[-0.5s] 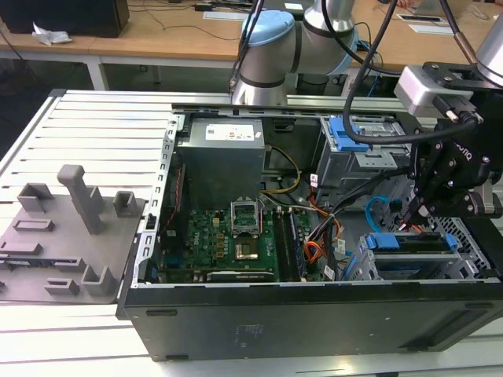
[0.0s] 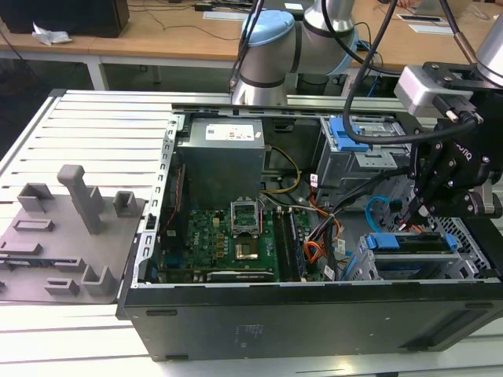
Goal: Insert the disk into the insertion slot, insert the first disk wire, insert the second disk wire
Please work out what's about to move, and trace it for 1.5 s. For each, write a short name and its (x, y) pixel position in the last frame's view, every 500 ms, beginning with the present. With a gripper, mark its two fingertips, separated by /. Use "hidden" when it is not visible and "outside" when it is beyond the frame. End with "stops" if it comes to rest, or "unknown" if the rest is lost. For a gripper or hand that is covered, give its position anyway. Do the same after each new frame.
gripper: (415, 215)/(416, 215) (414, 213)/(417, 217) (414, 205)/(423, 222) (414, 201)/(424, 217)

